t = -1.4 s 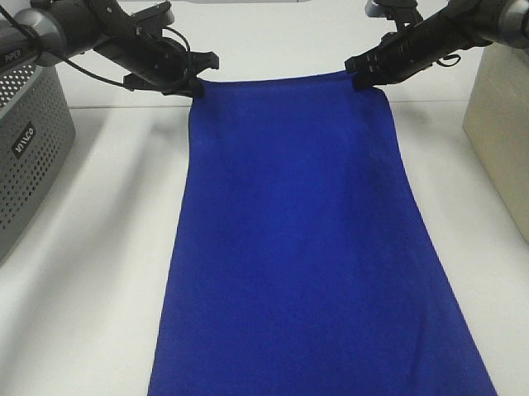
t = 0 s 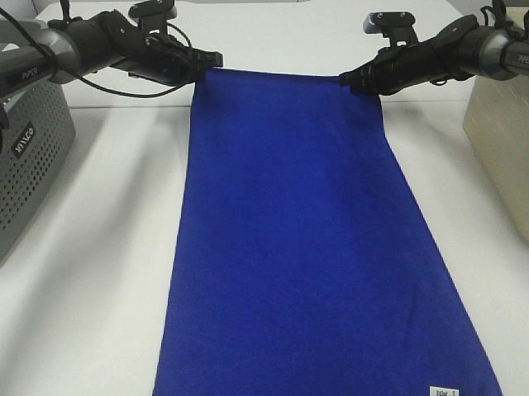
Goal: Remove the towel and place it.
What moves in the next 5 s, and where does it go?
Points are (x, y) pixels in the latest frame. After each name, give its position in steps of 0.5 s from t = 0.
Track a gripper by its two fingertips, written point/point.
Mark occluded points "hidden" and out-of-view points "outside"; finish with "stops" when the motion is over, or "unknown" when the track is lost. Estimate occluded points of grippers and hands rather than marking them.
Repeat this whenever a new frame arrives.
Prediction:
blue towel: (306, 251) (306, 255) (306, 258) (305, 258) (304, 258) (303, 257) (302, 257) (302, 257) (303, 261) stops
left gripper: (206, 73)/(203, 78) (207, 86)/(205, 91) (207, 90)/(205, 95) (207, 89)/(204, 94) (209, 83)/(205, 88) (211, 76)/(207, 82) (211, 78)/(206, 84) (211, 73)/(204, 81) (208, 64)/(191, 76) (203, 54)/(177, 64) (180, 40)/(139, 45)
right gripper: (340, 78)/(341, 84) (338, 85)/(341, 90) (336, 94)/(338, 99) (337, 94)/(339, 100) (337, 82)/(340, 89) (337, 68)/(340, 74) (330, 71)/(332, 78) (327, 74)/(329, 82) (322, 84)/(324, 92) (329, 66)/(331, 74) outside

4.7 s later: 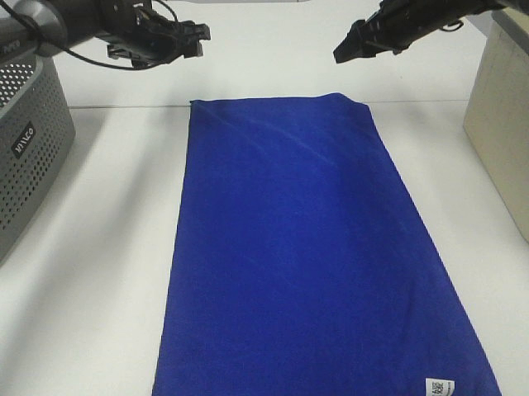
left gripper: (202, 51)/(172, 59) (169, 35)/(123, 38) outside outside outside outside outside outside outside outside outside

